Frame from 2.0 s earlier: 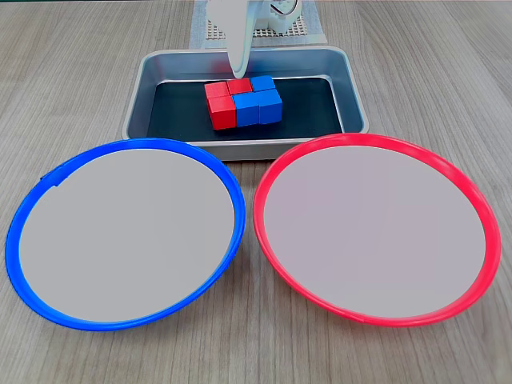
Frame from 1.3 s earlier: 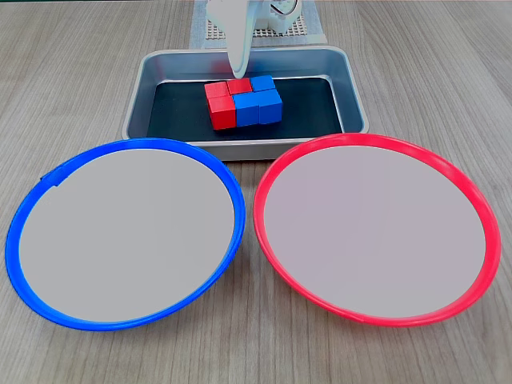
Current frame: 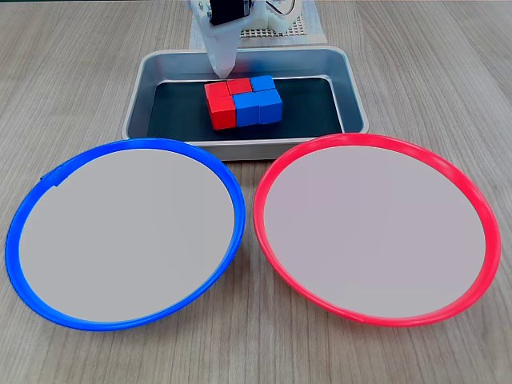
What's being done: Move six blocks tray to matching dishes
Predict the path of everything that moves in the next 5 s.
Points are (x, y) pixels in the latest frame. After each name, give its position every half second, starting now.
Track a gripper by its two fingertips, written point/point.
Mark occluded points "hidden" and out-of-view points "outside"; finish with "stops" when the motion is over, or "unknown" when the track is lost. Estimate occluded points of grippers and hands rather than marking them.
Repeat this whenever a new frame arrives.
blue block: (263, 90) (264, 91) (264, 91) (266, 86) (254, 79) (158, 171) (110, 278) stops
blue block: (269, 106) (284, 116) (293, 120) stops
blue block: (246, 110) (265, 129) (277, 134) stops
red block: (218, 97) (214, 108) (214, 108) (214, 108) (214, 108) (214, 108) (214, 108) (214, 108) (269, 151) (345, 210) (402, 256)
red block: (222, 113) (218, 126) stops
red block: (240, 93) (255, 113) (263, 122) stops
white robot gripper: (222, 76)/(224, 78) (234, 80)/(237, 82) (236, 63)/(254, 63) (244, 84)/(289, 80) (237, 85)/(272, 88) (153, 147)/(188, 158) (157, 136)/(183, 140) (192, 92)/(235, 95) (236, 118)/(280, 121) (295, 136)/(338, 141) (331, 147)/(369, 154)

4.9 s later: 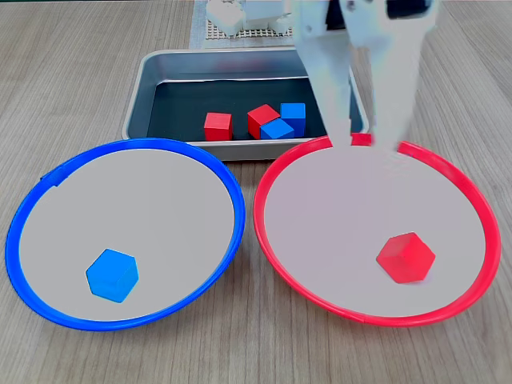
blue block: (293, 120) (293, 120) (293, 120) (293, 120) (293, 120) (293, 120) (293, 120) (293, 120) (283, 126) (237, 154) (190, 182)
red block: (406, 258) (389, 251) (371, 244) (368, 242) (368, 242) (363, 251) (360, 256) stops
red block: (218, 129) (219, 128) (220, 128) (232, 97) (369, 134) (366, 197) (348, 222) stops
white robot gripper: (342, 150)/(385, 156) (283, 134)/(307, 147) (224, 118)/(228, 139) (229, 86)/(231, 104) (350, 123)/(385, 132) (319, 99)/(342, 101) (271, 73)/(287, 77) (292, 79)/(305, 95) (270, 96)/(285, 126) (216, 120)/(238, 147) (162, 144)/(191, 168)

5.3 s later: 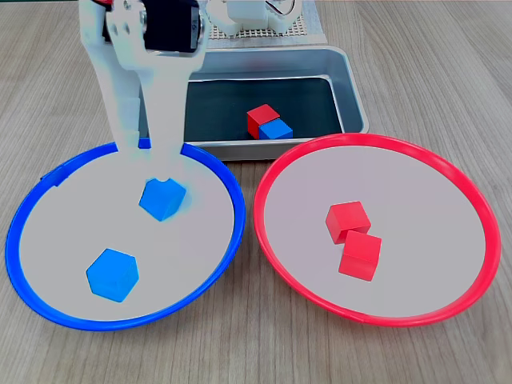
blue block: (162, 198) (155, 236) (150, 259) stops
blue block: (275, 134) (275, 134) (275, 134) (276, 134) (277, 134) (277, 134) (277, 134) (277, 134) (277, 134) (272, 133) (263, 53)
red block: (360, 256) (360, 256) (360, 256) (360, 256) (360, 256) (355, 256) (335, 254) stops
red block: (262, 122) (262, 122) (262, 122) (263, 112) (310, 106) (397, 141) (378, 212) stops
white robot gripper: (130, 158)/(162, 181) (184, 116)/(223, 115) (224, 105)/(266, 88) (240, 117)/(276, 98) (291, 110)/(329, 96) (374, 129)/(433, 120) (333, 122)/(382, 113) (259, 106)/(290, 95) (253, 128)/(293, 113) (255, 142)/(287, 132) (248, 58)/(280, 56)

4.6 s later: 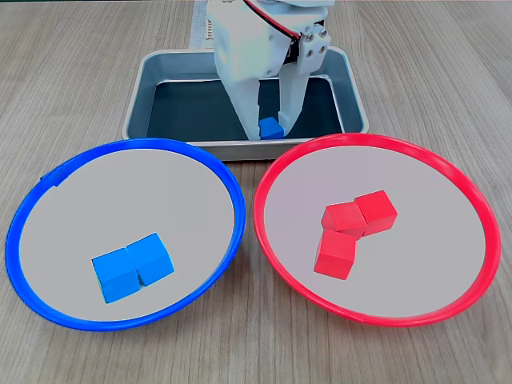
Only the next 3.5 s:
blue block: (150, 259) (150, 259) (150, 259) (156, 266) (160, 271) stops
blue block: (270, 133) (261, 33) (167, 139) (122, 215) (117, 238) stops
white robot gripper: (255, 142)/(285, 134) (246, 37)/(278, 36) (141, 89)/(157, 102) (147, 82)/(152, 94) (223, 68)/(224, 75) (247, 68)/(250, 75) stops

